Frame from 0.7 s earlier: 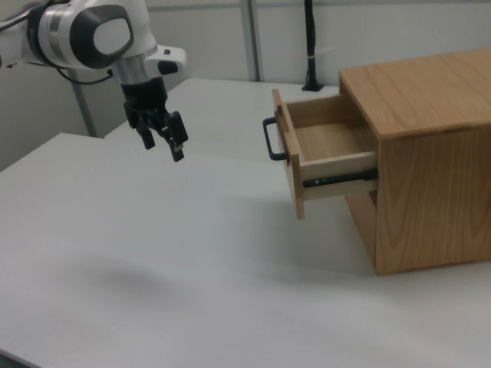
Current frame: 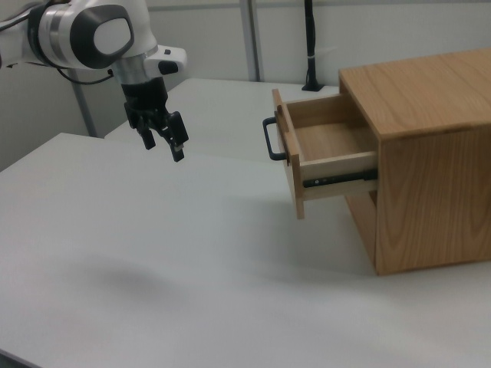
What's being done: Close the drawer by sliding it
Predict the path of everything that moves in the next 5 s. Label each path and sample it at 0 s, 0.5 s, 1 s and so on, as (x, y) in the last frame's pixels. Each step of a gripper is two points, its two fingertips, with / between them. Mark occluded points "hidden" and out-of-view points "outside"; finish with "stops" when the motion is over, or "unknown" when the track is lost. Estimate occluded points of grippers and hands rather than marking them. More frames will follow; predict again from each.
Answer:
wooden drawer with black handle: (328, 149) (328, 149) (328, 149) (328, 149) (328, 149) (338, 147) (361, 143) (384, 139) (397, 137) stops
gripper: (179, 160)/(153, 149) (180, 160)/(154, 149) (178, 162)/(157, 151) (179, 167)/(176, 161) (220, 154)/(220, 150) (271, 143)/(270, 138) (310, 138)/(309, 133) (338, 131)/(336, 125) (338, 131)/(330, 114) (278, 146)/(259, 127) (200, 157)/(171, 147)

